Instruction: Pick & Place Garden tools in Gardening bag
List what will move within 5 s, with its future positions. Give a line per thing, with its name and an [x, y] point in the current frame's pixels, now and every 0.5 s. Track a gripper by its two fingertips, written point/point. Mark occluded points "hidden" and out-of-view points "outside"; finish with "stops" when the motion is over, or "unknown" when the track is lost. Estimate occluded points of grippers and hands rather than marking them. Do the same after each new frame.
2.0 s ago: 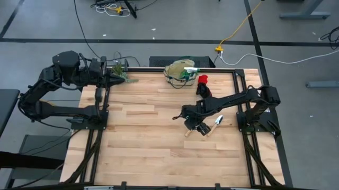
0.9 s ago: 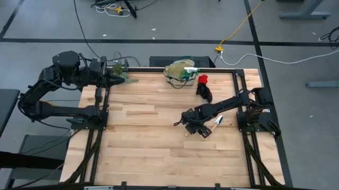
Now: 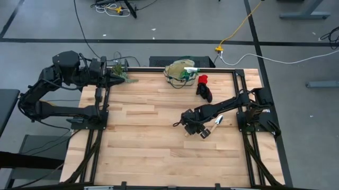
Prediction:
small hand rake with wooden handle: [192, 127] [193, 127] [194, 127] [193, 124] [191, 121] [189, 117] [188, 111] [186, 106] [199, 94] [211, 82] [215, 85]
robot's right gripper: [195, 130]/[191, 126] [194, 130]/[191, 127] [194, 129]/[192, 128] [191, 127]/[190, 126] [190, 124]/[190, 122] [185, 119]/[184, 117] [182, 115]/[182, 113] [182, 106]/[182, 103] [198, 88]/[198, 86] [209, 83]/[209, 80] [213, 87]/[212, 84]

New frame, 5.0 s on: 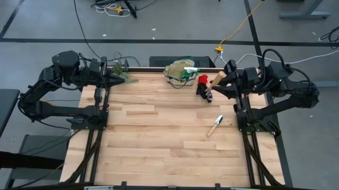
small hand rake with wooden handle: [215, 85] [215, 85] [201, 82] [194, 81] [189, 81] [185, 82] [184, 83] [184, 82] stops
robot's left gripper: [125, 81]/[125, 81] [125, 78]/[125, 79] [128, 78]/[128, 78] [133, 77]/[133, 77] [137, 77]/[137, 77] [145, 73]/[144, 74] [154, 70]/[155, 73] [157, 66]/[157, 71] [160, 66]/[160, 70] [169, 68]/[168, 72] [175, 69]/[174, 74]
robot's right gripper: [213, 87]/[212, 84] [213, 86]/[212, 83] [199, 84]/[199, 81] [193, 79]/[193, 77] [187, 81]/[187, 80] [182, 83]/[183, 82] [182, 83]/[183, 82] [182, 83]/[182, 81] [181, 82]/[181, 81] [181, 81]/[182, 80] [182, 79]/[182, 78]

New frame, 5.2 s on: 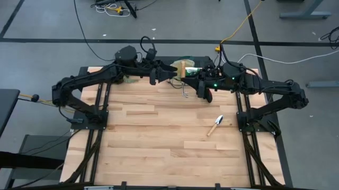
small hand rake with wooden handle: [183, 80] [178, 81] [176, 82] [176, 82] [176, 82] [175, 82] [175, 82] [175, 82] [175, 82] [175, 83] [173, 84]
robot's left gripper: [177, 70]/[177, 74] [182, 71]/[181, 77] [182, 72]/[181, 78] [182, 73]/[181, 78] [182, 73]/[181, 77] [182, 74]/[181, 76] stops
robot's right gripper: [181, 79]/[182, 78] [175, 82]/[175, 80] [173, 82]/[174, 81] [173, 81]/[174, 80] [173, 81]/[173, 80] [173, 81]/[173, 80] [173, 81]/[173, 80] [173, 81]/[173, 80] [173, 81]/[173, 80] [172, 82]/[174, 79] [180, 83]/[181, 79]

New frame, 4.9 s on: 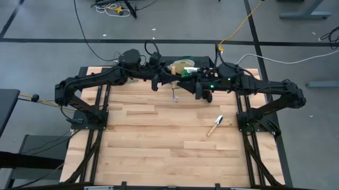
small hand rake with wooden handle: [174, 84] [170, 81] [169, 79] [169, 77] [169, 73] [170, 69] [172, 66] [174, 63] [174, 61] [174, 59] [178, 61]
robot's left gripper: [181, 76]/[180, 77] [176, 72]/[176, 74] [175, 71]/[175, 73] [175, 70]/[175, 73] [173, 61]/[174, 64] [176, 62]/[177, 64] [178, 57]/[179, 59] [179, 55]/[180, 58] [179, 53]/[180, 55] [178, 51]/[180, 53] [183, 55]/[184, 57]
robot's right gripper: [178, 83]/[179, 79] [189, 78]/[190, 74] [195, 73]/[196, 69] [196, 72]/[196, 72] [196, 70]/[196, 70] [196, 68]/[196, 68] [198, 62]/[198, 62] [200, 60]/[200, 60] [205, 65]/[205, 65] [218, 71]/[218, 71] [222, 71]/[222, 71]

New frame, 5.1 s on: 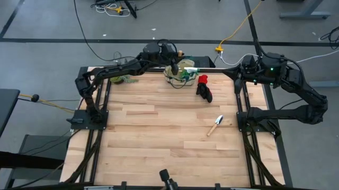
small hand rake with wooden handle: [179, 62] [180, 65] [179, 68] [179, 69] hidden hidden hidden hidden hidden hidden hidden
robot's left gripper: [184, 55]/[185, 57] [185, 58]/[186, 60] [184, 59]/[185, 61] [183, 58]/[186, 62] [184, 58]/[186, 62] [183, 57]/[185, 61] [177, 59]/[179, 64] [171, 68]/[172, 73] [165, 69]/[166, 74] [165, 74]/[167, 79] [164, 77]/[164, 83]
robot's right gripper: [222, 71]/[222, 71] [222, 71]/[222, 71] [221, 72]/[221, 72] [221, 72]/[221, 72] [221, 71]/[221, 71] [221, 71]/[221, 71] [219, 71]/[219, 71] [219, 71]/[219, 71] [219, 71]/[219, 71] [216, 81]/[216, 81] [214, 99]/[214, 99]

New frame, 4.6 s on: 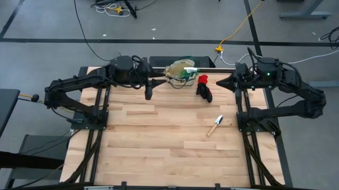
robot's left gripper: [165, 75]/[166, 81] [163, 78]/[164, 84] [163, 78]/[163, 84] [151, 82]/[151, 84] [134, 81]/[134, 81] [130, 83]/[130, 83] stops
robot's right gripper: [216, 84]/[216, 84] [214, 102]/[214, 102] [215, 111]/[215, 111] [215, 109]/[215, 109] [211, 111]/[211, 111] [208, 113]/[208, 113] [209, 116]/[209, 116] [208, 126]/[208, 126] [210, 131]/[210, 131] [215, 134]/[215, 134] [216, 133]/[216, 133]

